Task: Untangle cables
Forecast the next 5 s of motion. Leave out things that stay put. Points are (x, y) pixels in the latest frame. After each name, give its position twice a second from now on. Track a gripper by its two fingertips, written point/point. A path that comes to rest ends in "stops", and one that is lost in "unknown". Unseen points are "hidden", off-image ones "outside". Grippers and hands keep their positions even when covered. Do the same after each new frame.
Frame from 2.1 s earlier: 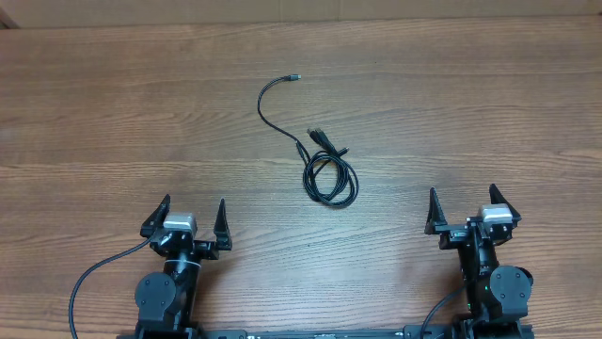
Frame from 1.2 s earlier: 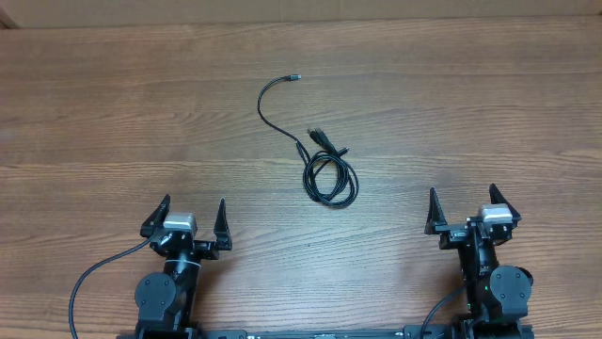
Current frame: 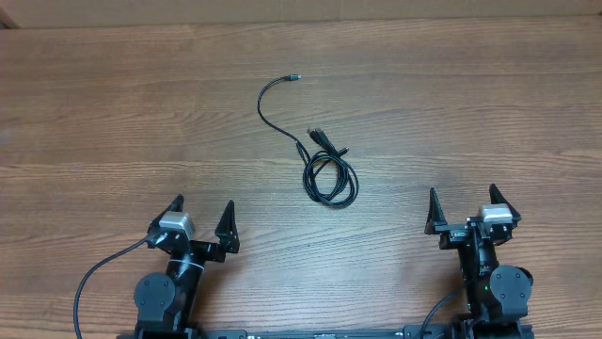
robot's left gripper: (184, 197)/(230, 202) (179, 207)/(227, 211) (181, 213)/(230, 211) (189, 216)/(237, 213) (190, 213)/(237, 210) (191, 207)/(238, 204) (187, 214)/(235, 207) stops
robot's right gripper: (435, 190)/(488, 186) (435, 190)/(488, 186) (436, 189)/(490, 184) (428, 191)/(478, 184) (428, 191)/(476, 188) (421, 179)/(468, 178) (381, 177)/(430, 171) (329, 174)/(368, 160) (320, 195)/(349, 186) (312, 200)/(336, 190) (316, 200)/(334, 193)

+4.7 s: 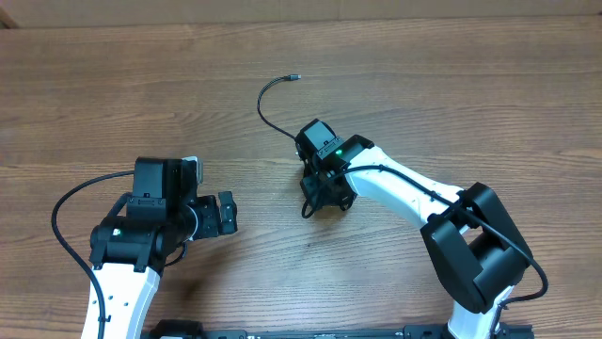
tangled black cable bundle: (321, 162) (324, 170) (327, 177) (328, 180) (322, 181) (317, 186) stops
robot's left gripper: (188, 217)/(235, 209) (188, 217)/(235, 209) (188, 217)/(234, 209) (188, 216)/(235, 208) (209, 195)/(244, 190) (241, 198)/(274, 192) (253, 194)/(294, 206) (212, 221)/(258, 229) (213, 194)/(261, 194) (242, 194)/(286, 194) (249, 195)/(288, 191)
robot's right gripper: (312, 200)/(333, 190) (323, 205)/(335, 200) (332, 212)/(336, 211) (332, 213)/(332, 213) (320, 179)/(320, 179) (334, 187)/(344, 184) (377, 184)/(398, 188) (387, 200)/(405, 207) (338, 219)/(361, 209) (319, 231)/(337, 217) (319, 233)/(336, 221)

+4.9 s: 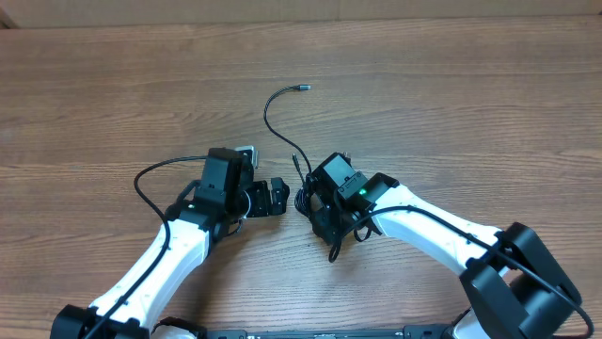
tangled black cable bundle: (317, 186) (317, 186) (318, 187) (322, 189) (293, 200) stops
robot's left gripper: (249, 194)/(288, 190) (251, 195)/(289, 191) (244, 207)/(281, 192) (248, 204)/(284, 190) (269, 197)/(303, 193) (266, 201)/(301, 199) (267, 193)/(302, 198) (263, 186)/(299, 192) (253, 199)/(292, 206) (242, 197)/(283, 205) (217, 201)/(263, 209)
robot's right gripper: (318, 231)/(335, 218) (318, 234)/(334, 222) (319, 232)/(324, 228) (324, 234)/(324, 234) (301, 214)/(301, 214) (305, 216)/(305, 216) (310, 215)/(310, 215) stops

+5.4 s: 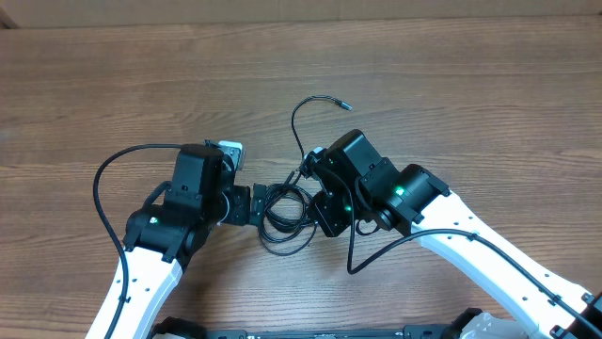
robot's left gripper: (218, 188)/(264, 195) (223, 183)/(268, 189) (229, 171)/(273, 177) (239, 172)/(280, 179) (246, 193)/(282, 201) (218, 221)/(261, 222) (189, 242)/(235, 234) (189, 225)/(237, 215) (199, 221)/(247, 214) (201, 221)/(249, 215) (222, 211)/(267, 209)
robot's right gripper: (311, 213)/(311, 213) (311, 213)/(311, 213) (312, 214)/(312, 214) (312, 214)/(312, 214) (327, 198)/(340, 193) (343, 172)/(376, 177) (342, 175)/(375, 178) (343, 179)/(377, 178) (336, 183)/(371, 180) (335, 184)/(370, 180) (338, 189)/(373, 186)

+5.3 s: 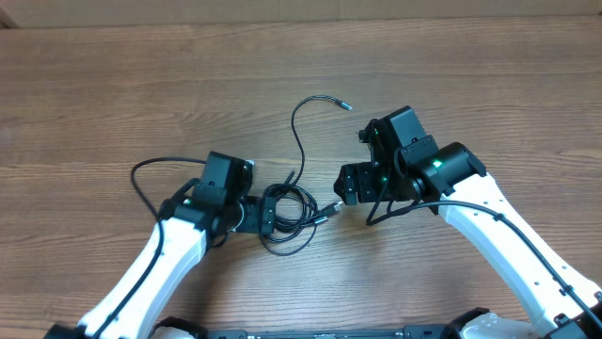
tangled black cable bundle: (293, 200) (293, 200) (295, 202) (298, 208) (300, 203) (302, 202) (304, 201) (306, 201) (295, 184) (275, 182) (263, 187)
robot's left gripper: (230, 211)/(273, 214) (251, 213)/(277, 218) (263, 216)/(274, 219) (267, 218)/(267, 218) (279, 201)/(280, 201) (285, 204)/(285, 204) (290, 205)/(290, 205) (283, 205)/(284, 205) (242, 167)/(242, 167) (227, 153)/(228, 153) (174, 161)/(181, 159)
robot's right gripper: (338, 189)/(373, 186) (338, 189)/(373, 185) (338, 189)/(373, 185) (337, 187)/(372, 183) (320, 197)/(354, 190) (315, 202)/(346, 194) (313, 196)/(327, 192) (334, 201)/(334, 201) (360, 198)/(360, 198) (357, 203)/(370, 205) (348, 197)/(366, 198)

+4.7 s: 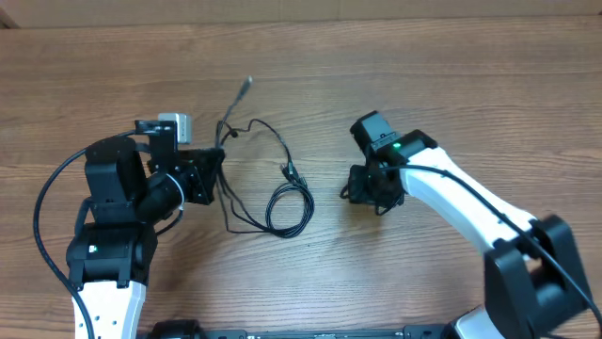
tangled black cable bundle: (267, 187) (261, 187) (260, 187) (260, 187) (260, 187) (260, 187) (260, 187) (260, 187) (260, 187) (267, 177) (277, 162)
robot's left gripper: (221, 153)/(222, 153) (158, 165)/(183, 156) (237, 174)/(262, 176) (254, 185)/(280, 195) (262, 189)/(286, 200) (260, 186)/(285, 197) (264, 185)/(288, 199) (262, 185)/(287, 198) (265, 188)/(288, 200) (278, 185)/(278, 185) (281, 158)/(282, 159)
robot's right gripper: (353, 198)/(370, 200) (349, 198)/(366, 199) (348, 199)/(365, 200) (348, 200)/(365, 201) (348, 200)/(365, 202) (348, 201)/(366, 202) (348, 201)/(366, 202) (348, 201)/(366, 202) (348, 201)/(366, 203) (349, 202)/(367, 204) (331, 198)/(348, 198)

